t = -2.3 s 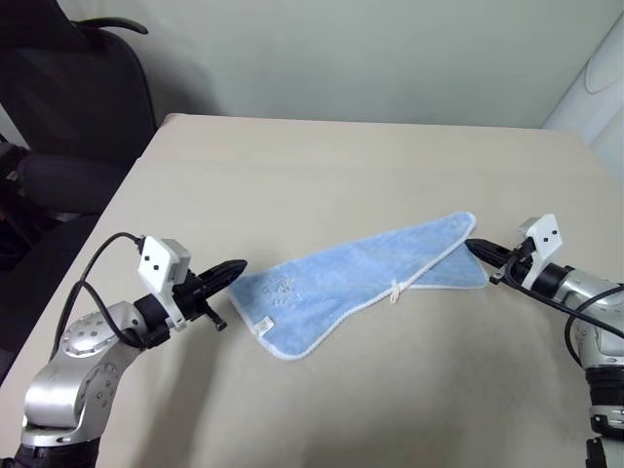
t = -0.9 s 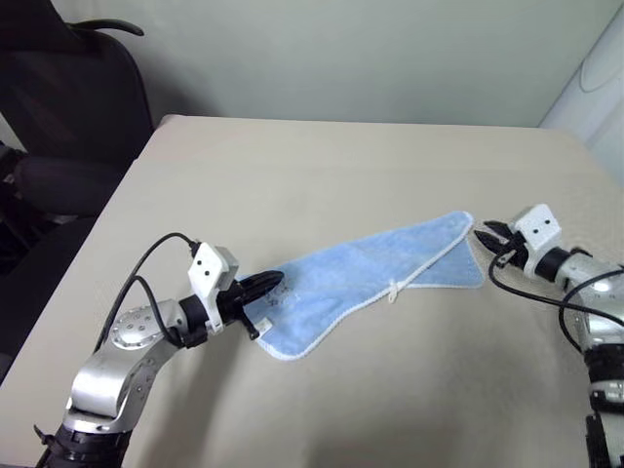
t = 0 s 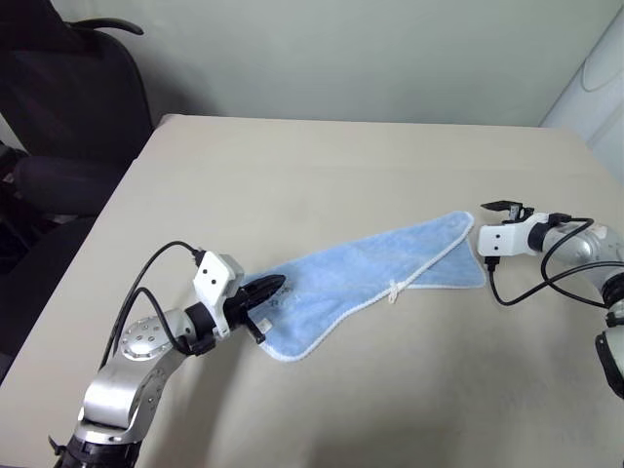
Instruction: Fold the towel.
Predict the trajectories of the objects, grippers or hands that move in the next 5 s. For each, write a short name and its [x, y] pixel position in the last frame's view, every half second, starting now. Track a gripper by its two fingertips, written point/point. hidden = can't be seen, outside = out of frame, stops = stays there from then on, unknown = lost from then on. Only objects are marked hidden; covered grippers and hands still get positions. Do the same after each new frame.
light blue towel: [357, 276] [357, 276] [357, 276] [357, 276] [357, 276] [358, 275] [358, 274] [363, 259] [383, 181] [403, 196] [411, 270]
left gripper: [284, 276]/[286, 279] [284, 273]/[286, 276] [284, 272]/[286, 275] [281, 292]/[281, 311] [278, 317]/[276, 357] [288, 327]/[284, 362] [294, 331]/[293, 348] [289, 274]/[289, 280] [274, 111]/[276, 116] [279, 166]/[281, 170] [280, 301]/[282, 305]
right gripper: [482, 239]/[481, 206] [467, 238]/[465, 204] [463, 229]/[462, 218] [463, 228]/[463, 223] [462, 229]/[463, 224] [464, 234]/[465, 229] [465, 237]/[466, 233] [487, 224]/[489, 221] [546, 155]/[548, 151] [565, 195]/[567, 190] [563, 279]/[565, 274]

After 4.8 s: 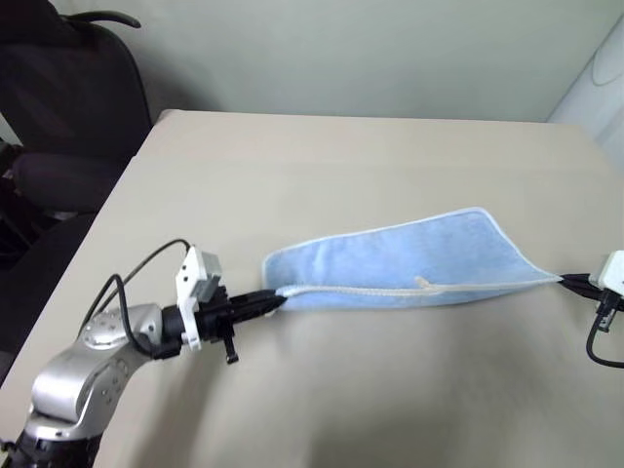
light blue towel: [411, 267] [397, 268] [376, 262] [376, 262] [378, 262] [376, 262] [370, 261] [369, 261] [388, 261] [412, 256] [395, 263]
left gripper: [285, 294]/[286, 299] [269, 285]/[271, 289] [257, 258]/[260, 262] [251, 260]/[261, 265] [222, 251]/[251, 255] [262, 230]/[290, 242] [275, 233]/[303, 246] stops
right gripper: [559, 282]/[560, 277] [537, 252]/[539, 247] [488, 220]/[492, 212] [478, 229]/[492, 210] [496, 223]/[524, 205] [487, 244]/[482, 235] [474, 243]/[466, 229] [469, 234]/[464, 225] [493, 233]/[491, 228] [492, 213]/[491, 208] [446, 233]/[448, 228]

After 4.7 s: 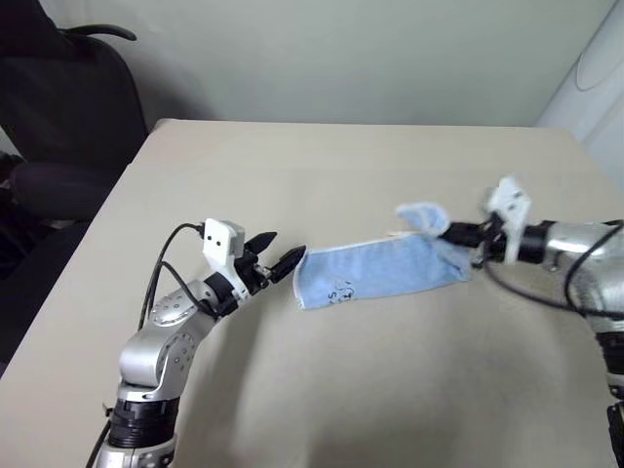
light blue towel: [390, 262] [398, 263] [418, 257] [401, 262] [385, 266] [381, 267] stops
left gripper: [277, 232]/[306, 246] [274, 233]/[304, 247] [284, 226]/[313, 241] [287, 228]/[316, 242] [291, 229]/[319, 243] [292, 231]/[320, 244] [287, 235]/[315, 247] [276, 260]/[303, 268] [273, 298]/[296, 299] [309, 293]/[322, 289] [320, 294]/[326, 287]
right gripper: [436, 233]/[437, 228] [453, 233]/[455, 228] [513, 224]/[513, 220] [474, 238]/[474, 233] [435, 251]/[436, 246] [412, 267]/[419, 254] [417, 260]/[424, 246] [417, 253]/[420, 246] [405, 245]/[408, 242] [409, 226]/[412, 223] [412, 214]/[415, 211]

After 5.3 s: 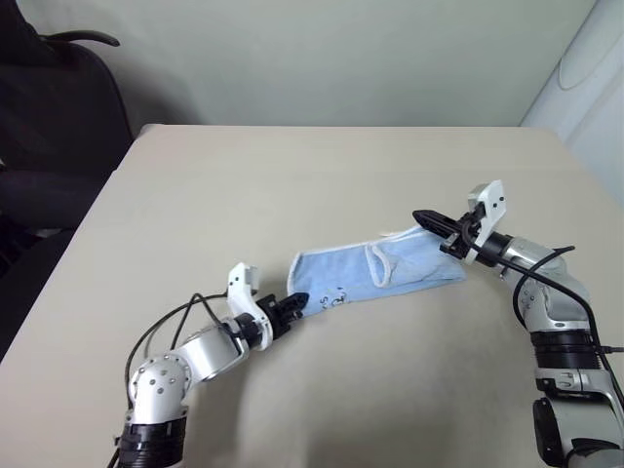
light blue towel: [374, 269] [336, 267] [350, 269] [340, 270] [327, 273] [322, 275] [336, 270] [331, 270] [336, 269] [349, 266] [375, 264]
left gripper: [303, 301]/[308, 294] [260, 277]/[263, 271] [288, 283]/[291, 277] [271, 286]/[274, 281] [253, 291]/[257, 286] [247, 310]/[251, 306] [291, 292]/[294, 287] [282, 282]/[286, 274] [283, 273]/[286, 268] [309, 265]/[312, 263] [378, 274]/[385, 281]
right gripper: [412, 214]/[415, 211] [412, 214]/[415, 211] [412, 214]/[415, 212] [411, 217]/[414, 214] [407, 220]/[409, 217] [403, 223]/[405, 220] [402, 222]/[405, 219] [403, 222]/[406, 219] [404, 222]/[407, 219] [409, 220]/[412, 217] [430, 214]/[433, 211]

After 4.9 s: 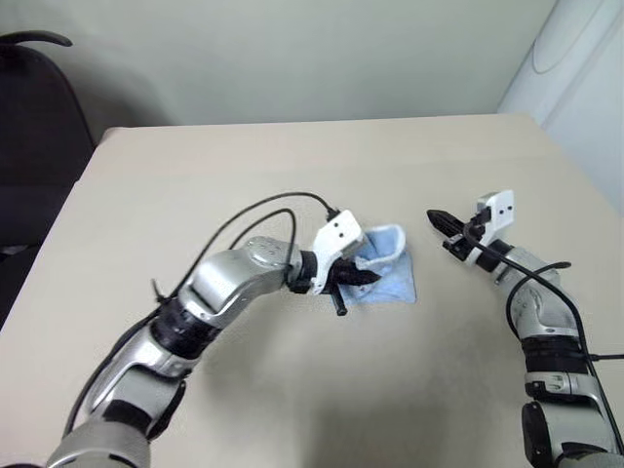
light blue towel: [374, 263] [375, 265] [378, 260] [375, 264] [372, 264] [373, 266] [371, 267] [369, 267] [362, 265] [364, 262] [426, 243]
left gripper: [377, 276]/[380, 278] [382, 265]/[404, 294] [400, 251]/[422, 286] [387, 260]/[407, 288] [355, 198]/[376, 213] [355, 237]/[359, 245] [329, 220]/[332, 224] [246, 258]/[253, 260] [253, 262]/[260, 264] [263, 261]/[270, 263] [266, 261]/[273, 262]
right gripper: [427, 213]/[430, 210] [442, 220]/[445, 217] [443, 217]/[446, 215] [442, 215]/[445, 212] [428, 216]/[431, 213] [386, 242]/[389, 238] [403, 251]/[409, 243] [395, 236]/[409, 240] [383, 257]/[399, 259] [373, 255]/[390, 256] [444, 231]/[449, 236]

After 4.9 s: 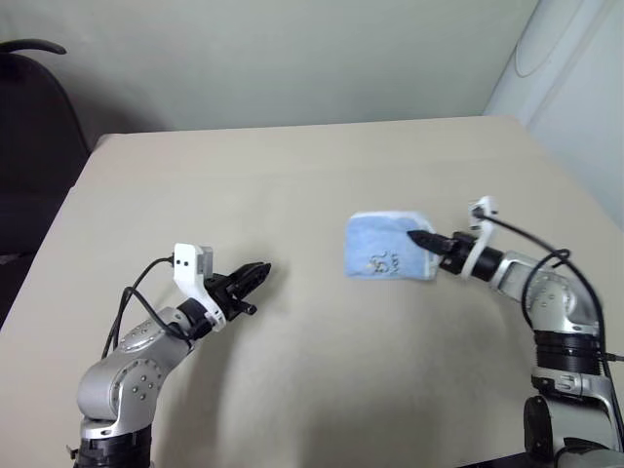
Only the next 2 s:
light blue towel: [391, 246] [566, 231] [566, 239] stops
left gripper: [264, 262]/[271, 264] [274, 254]/[281, 255] [270, 256]/[277, 258] [254, 249]/[262, 251] [225, 235]/[234, 237]
right gripper: [407, 232]/[411, 236] [593, 228]/[598, 235] [577, 239]/[584, 244] [533, 233]/[548, 236] [408, 210]/[439, 197]

